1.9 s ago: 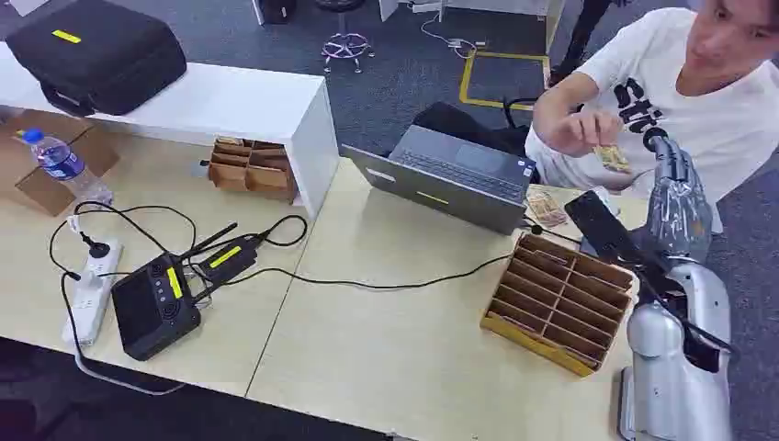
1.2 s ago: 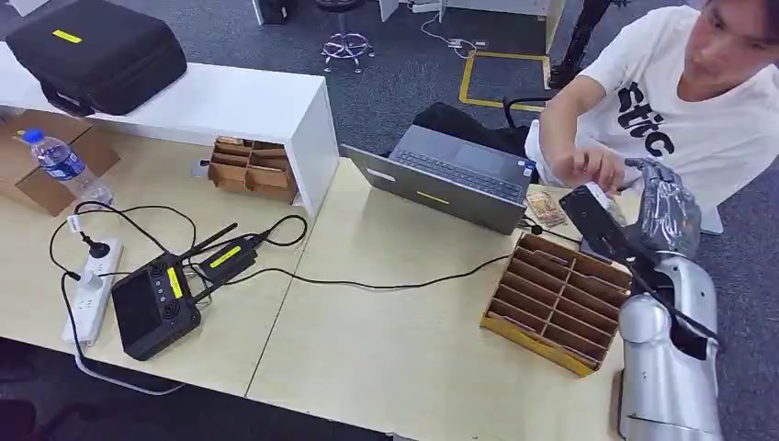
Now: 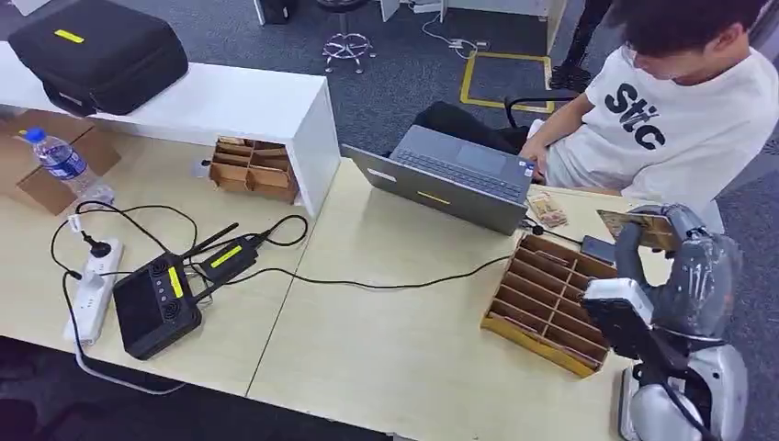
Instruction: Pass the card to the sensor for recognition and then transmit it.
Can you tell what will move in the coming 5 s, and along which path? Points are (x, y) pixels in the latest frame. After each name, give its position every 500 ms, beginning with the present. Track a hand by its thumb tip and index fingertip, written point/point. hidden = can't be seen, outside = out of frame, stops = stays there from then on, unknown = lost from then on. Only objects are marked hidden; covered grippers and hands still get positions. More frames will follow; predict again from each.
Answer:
gold printed card: (639, 230) (688, 365) (704, 401) (670, 409) (636, 417) (602, 425) (601, 408) (633, 393) (698, 393) (701, 402) (685, 416)
robot hand: (632, 227)/(640, 211) (680, 365)/(684, 347) (699, 398)/(702, 381) (665, 408)/(669, 391) (632, 417)/(635, 400) (599, 426)/(601, 409) (593, 411)/(600, 393) (628, 393)/(628, 376) (694, 394)/(697, 375) (695, 403)/(703, 385) (681, 416)/(693, 400)

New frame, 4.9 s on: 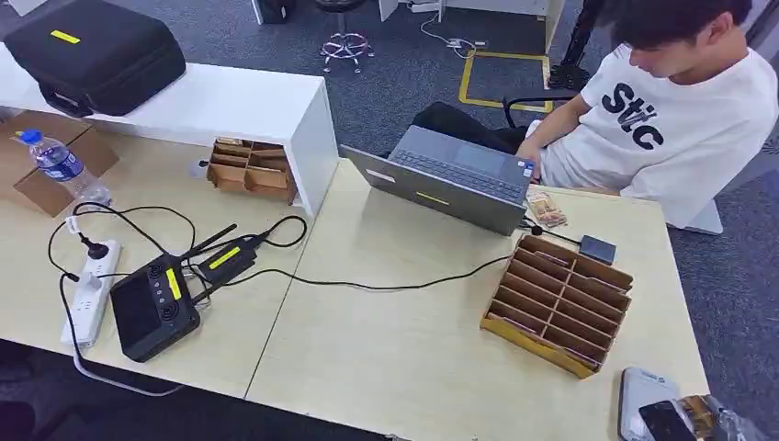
gold printed card: (686, 417) (682, 414) (672, 335) (587, 213) (557, 184) (534, 164) (539, 180) (543, 196) (547, 208) stops
robot hand: (682, 417)/(694, 401) (678, 414)/(689, 397) (665, 334)/(669, 317) (582, 214)/(599, 195) (551, 191)/(564, 169) (532, 186)/(546, 158) (556, 250)/(597, 207) (581, 314)/(649, 256) (594, 362)/(681, 291) (565, 347)/(633, 273) (555, 334)/(613, 265)
human hand: (536, 166)/(537, 178) (536, 166)/(537, 178) (536, 166)/(537, 178) (576, 115)/(561, 123) (550, 138)/(537, 151) (532, 159)/(521, 177) (542, 176)/(531, 191) (552, 193)/(541, 205) (561, 207)/(550, 217) (566, 207)/(554, 218) (569, 206)/(556, 218)

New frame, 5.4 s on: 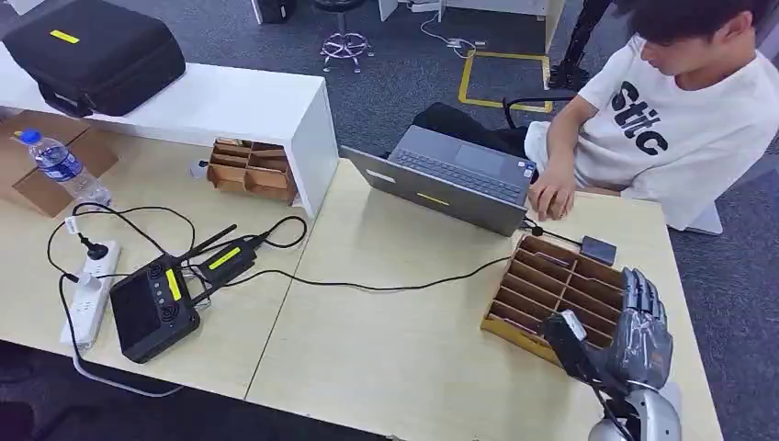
robot hand: (570, 326)/(629, 270) (578, 322)/(640, 268) (574, 314)/(635, 253) (556, 300)/(613, 237) (539, 296)/(589, 239) (565, 291)/(623, 237) (593, 289)/(657, 235) (598, 287)/(661, 233) (595, 287)/(655, 230) (596, 289)/(650, 230) (602, 286)/(633, 244)

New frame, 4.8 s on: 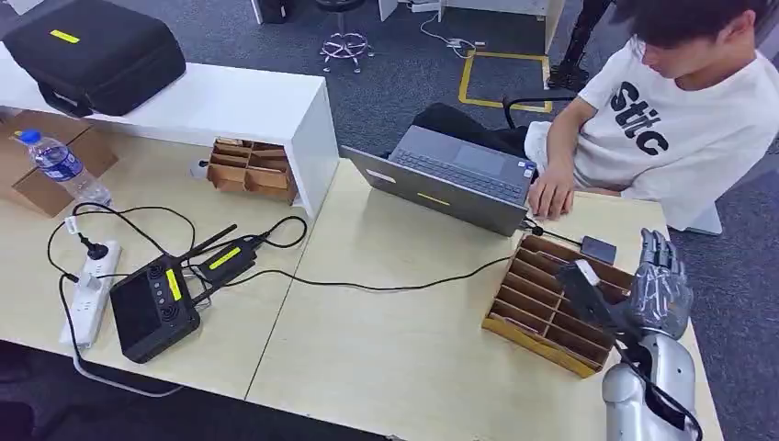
gold patterned card: (605, 290) (605, 292) (601, 284) (616, 259) (631, 234) (632, 214) (613, 202) (593, 189) (572, 179) (551, 192) (550, 205)
wooden slotted card organizer: (559, 303) (557, 306) (551, 312) stops
robot hand: (596, 290)/(646, 230) (611, 280)/(612, 264) (612, 280)/(605, 268) (630, 253)/(620, 242) (647, 226)/(635, 216) (647, 207)/(636, 197) (620, 202)/(616, 185) (593, 196)/(597, 174) (584, 186)/(630, 127) (646, 192)/(739, 124) outside
human hand: (571, 205)/(554, 217) (571, 205)/(554, 217) (571, 205)/(554, 217) (573, 199)/(558, 209) (576, 193)/(562, 201) (578, 188)/(567, 198) (581, 183)/(573, 202) (584, 179)/(579, 206) (575, 164)/(565, 182) (557, 182)/(547, 191) (562, 208)/(537, 213)

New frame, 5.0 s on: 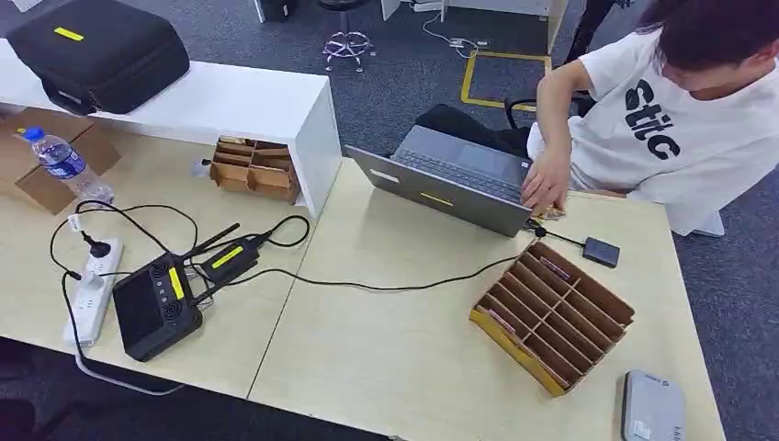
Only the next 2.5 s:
gold printed card: (547, 205) (547, 205) (554, 205) (564, 205) (570, 209) (577, 213)
pale printed card: (545, 205) hidden hidden (564, 205) (570, 209) (577, 213)
gold patterned card: (550, 205) (551, 212) (557, 209) (566, 206) (572, 210) (578, 214)
human hand: (562, 208)/(537, 213) (571, 208)/(551, 216) (573, 202)/(556, 212) (582, 193)/(566, 209) (584, 201)/(571, 217) (585, 210)/(576, 224)

